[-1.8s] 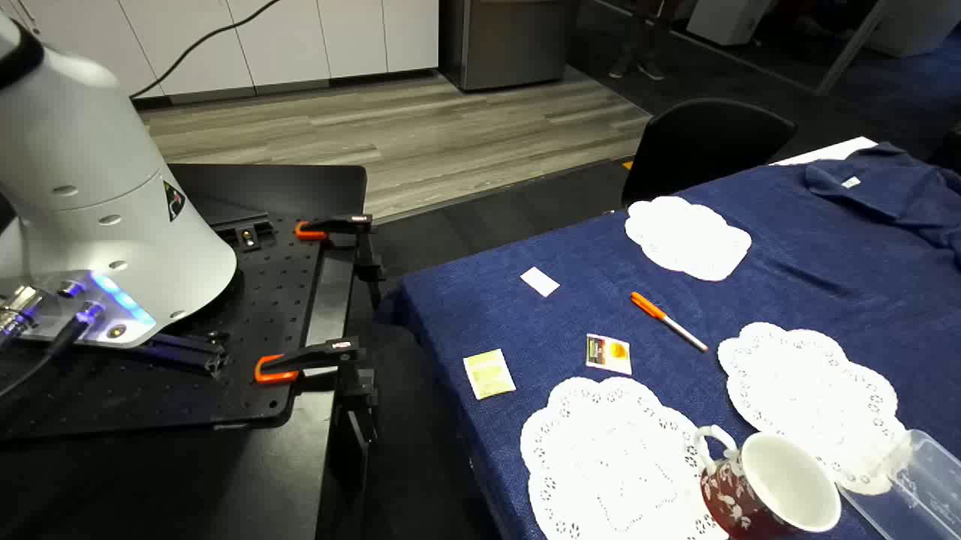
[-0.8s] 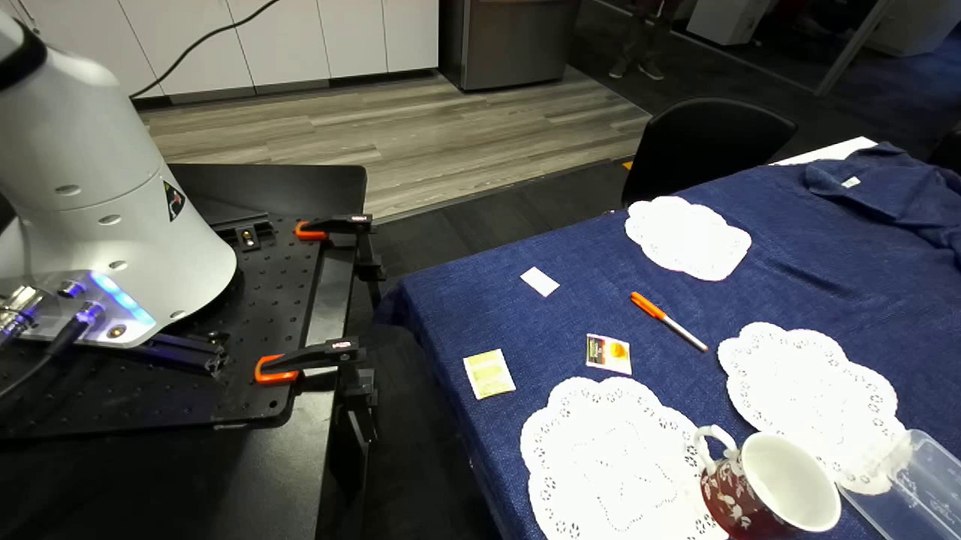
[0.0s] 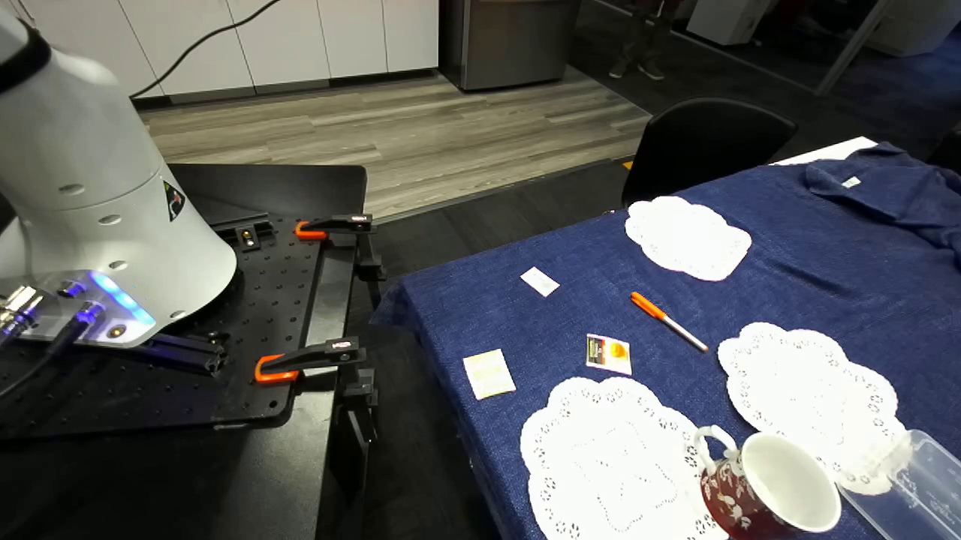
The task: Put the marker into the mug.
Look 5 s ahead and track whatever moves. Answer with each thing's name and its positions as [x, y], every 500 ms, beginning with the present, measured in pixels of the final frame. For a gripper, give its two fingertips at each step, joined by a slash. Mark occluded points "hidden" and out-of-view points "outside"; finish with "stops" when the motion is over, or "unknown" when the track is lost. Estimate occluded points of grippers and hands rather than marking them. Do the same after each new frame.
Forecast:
gripper: outside outside [692, 3]/outside [686, 93]/[702, 55] [675, 156]/[692, 117] [671, 163]/[689, 125] [665, 186]/[685, 148] [668, 224]/[697, 185] [663, 254]/[693, 218] [650, 285]/[679, 252] [636, 304]/[664, 272]

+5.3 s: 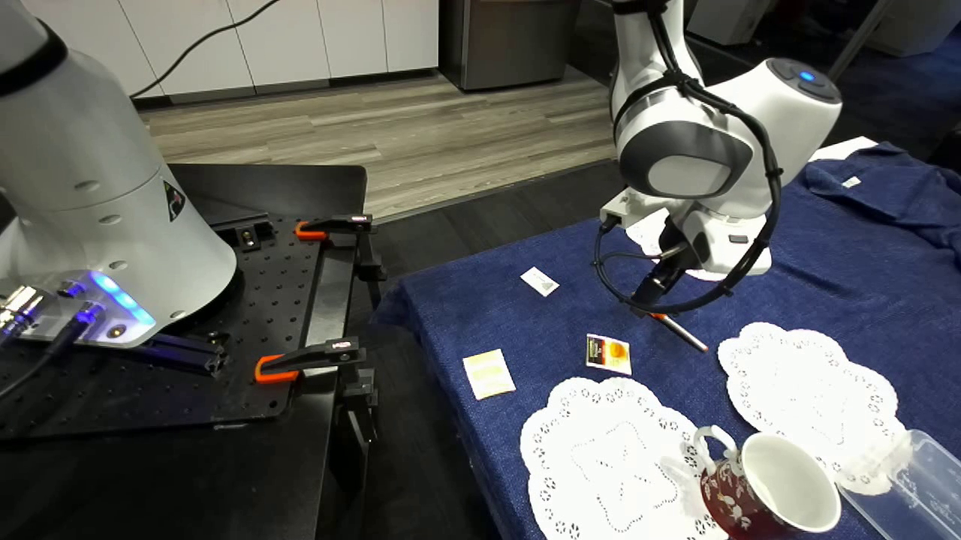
orange-capped marker: [668, 321] [668, 321] [668, 321] [668, 321] [668, 322] [687, 320] [716, 316] [763, 304] [769, 302] [808, 324] [858, 354]
gripper: [639, 312]/[666, 282] [644, 318]/[666, 293] [647, 325]/[666, 305] [655, 324]/[665, 313] [661, 321]/[665, 317] [669, 314]/[674, 309] [707, 314]/[712, 310] [753, 299]/[757, 294] [757, 295]/[761, 291] [781, 313]/[786, 308] [849, 348]/[857, 344]

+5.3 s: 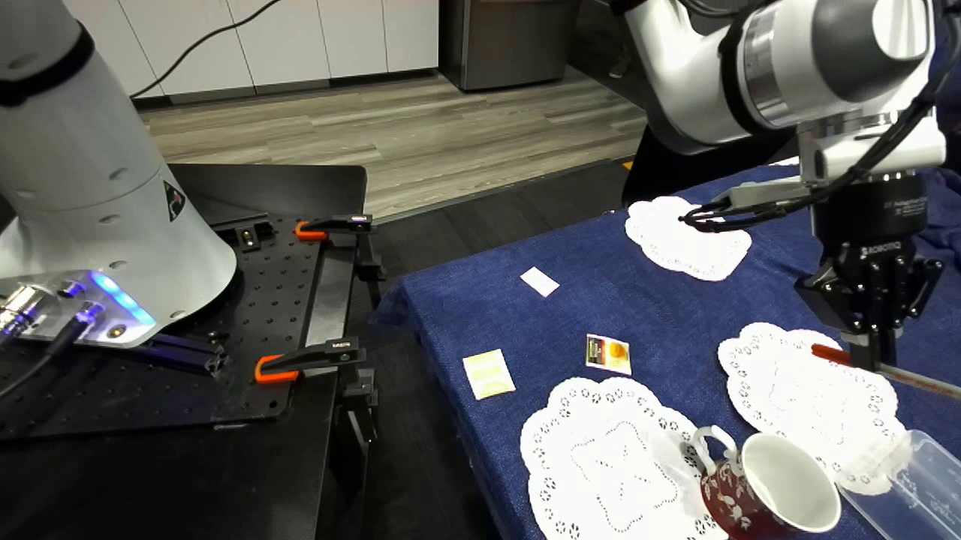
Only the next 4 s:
orange-capped marker: [892, 374] [904, 390] [878, 397] [885, 443] [873, 454] [849, 471] [784, 496] [775, 499] [775, 499]
gripper: [870, 363]/[881, 360] [877, 382]/[893, 382] [843, 400]/[862, 403] [849, 441]/[866, 444] [841, 449]/[856, 451] [823, 464]/[838, 466] [799, 482]/[833, 486] [779, 467]/[861, 476] [853, 430]/outside

